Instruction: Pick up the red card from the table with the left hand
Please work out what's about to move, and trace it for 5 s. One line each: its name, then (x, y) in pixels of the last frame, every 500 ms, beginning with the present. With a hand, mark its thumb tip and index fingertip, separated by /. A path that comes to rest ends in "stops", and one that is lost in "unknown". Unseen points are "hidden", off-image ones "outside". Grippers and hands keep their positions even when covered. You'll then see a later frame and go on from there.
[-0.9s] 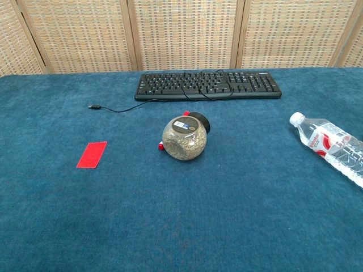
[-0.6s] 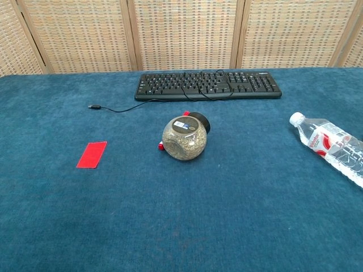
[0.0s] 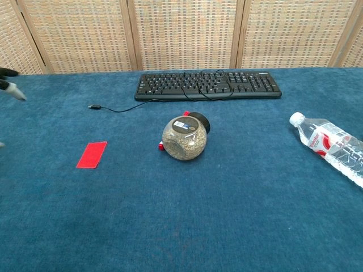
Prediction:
left robot hand: (4, 145)/(25, 100) (45, 152)/(62, 118) (65, 162)/(81, 129) (76, 165)/(90, 134) (84, 168)/(98, 137) (88, 167)/(101, 136) (87, 153)/(97, 122) (81, 160)/(93, 131) (86, 167)/(92, 146) stops

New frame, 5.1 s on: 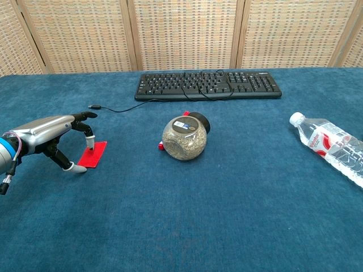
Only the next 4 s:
red card: (92, 155) (92, 154) (93, 152) (93, 153) (93, 153) (93, 152) (92, 142) (100, 106) (112, 90)
left robot hand: (86, 169)/(92, 149) (88, 167)/(94, 148) (88, 159)/(92, 149) (91, 161)/(89, 155) (92, 160)/(84, 158) (91, 157)/(83, 154) (92, 137)/(86, 134) (102, 97)/(95, 95) (110, 79)/(103, 76)

